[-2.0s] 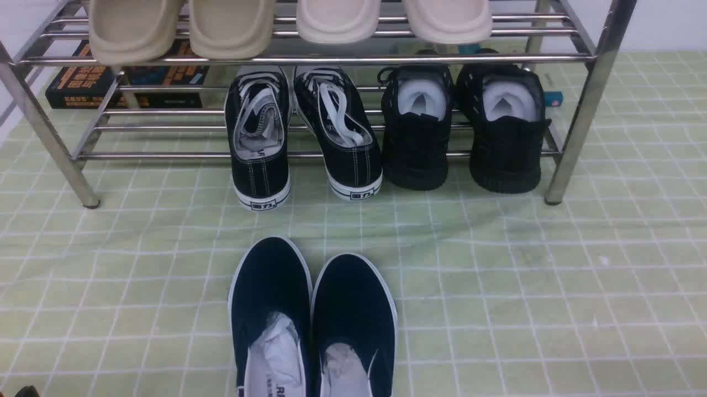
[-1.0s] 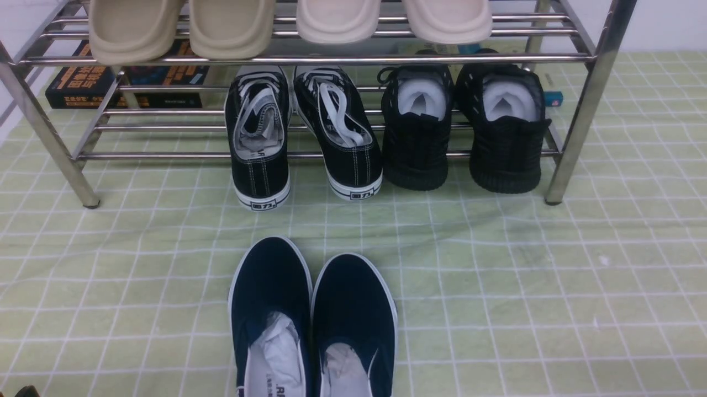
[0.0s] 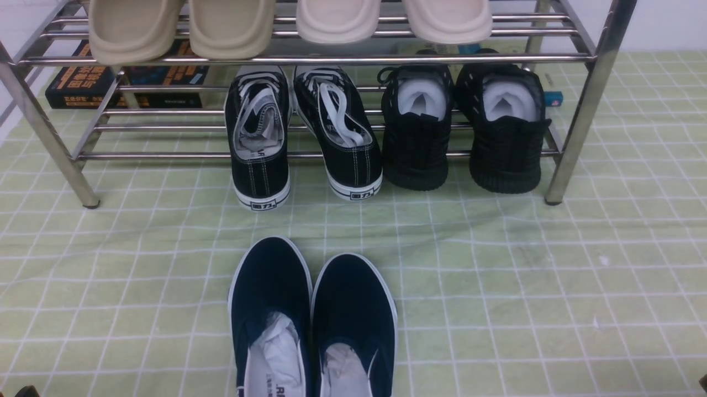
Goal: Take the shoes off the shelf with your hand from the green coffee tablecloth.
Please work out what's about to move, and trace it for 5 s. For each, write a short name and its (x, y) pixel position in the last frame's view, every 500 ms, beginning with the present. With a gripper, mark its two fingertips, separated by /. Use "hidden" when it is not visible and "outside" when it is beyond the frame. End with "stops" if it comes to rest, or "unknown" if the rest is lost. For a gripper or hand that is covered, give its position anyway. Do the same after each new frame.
black knit sneaker: (416, 122) (416, 122) (416, 122) (416, 122) (416, 122) (416, 122) (438, 127) (480, 179) (507, 298) (479, 273) (457, 311)
robot's right gripper: outside outside (631, 284)/(635, 283) (450, 149)/(482, 140) (386, 104)/(422, 96) (394, 120)/(426, 110) (426, 106)/(429, 106) (474, 100)/(477, 99) (478, 283)/(481, 280) (448, 230)/(451, 228) (430, 313)/(433, 311)

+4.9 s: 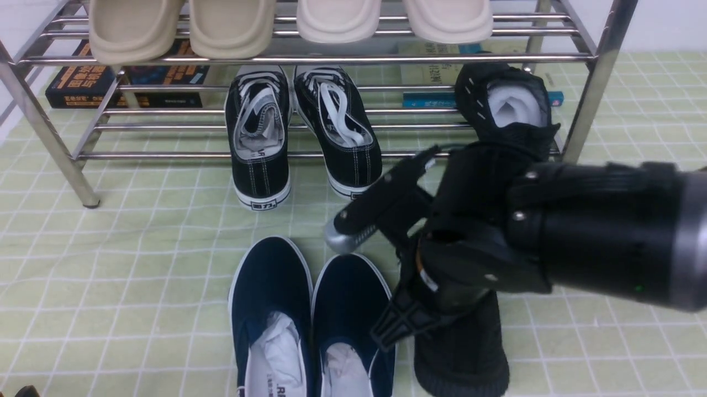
black knit sneaker: (506, 126) (506, 126) (506, 126) (506, 126) (506, 126) (512, 127) (541, 131) (570, 135) (581, 211) (591, 287) (576, 314)
robot's right gripper: (430, 296)/(433, 293) (425, 364)/(436, 357) (400, 254)/(454, 214) (544, 231)/(544, 231) (532, 135)/(543, 134) (474, 122)/(516, 114) (486, 136)/(498, 132) (552, 115)/(556, 114) (586, 247)/(589, 246) (580, 294)/(584, 293) (561, 312)/(565, 311)

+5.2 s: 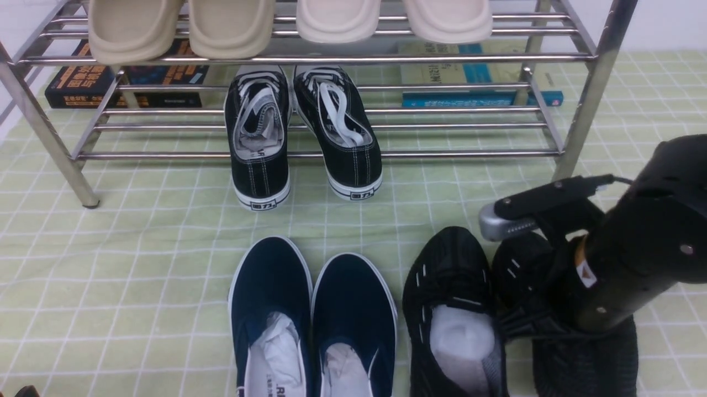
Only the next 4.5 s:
robot's right gripper: (546, 331)/(550, 330) (528, 359)/(576, 344) (694, 270)/(696, 269) (668, 303)/(668, 302) (657, 301)/(658, 300) (687, 330)/(689, 328) outside outside outside outside

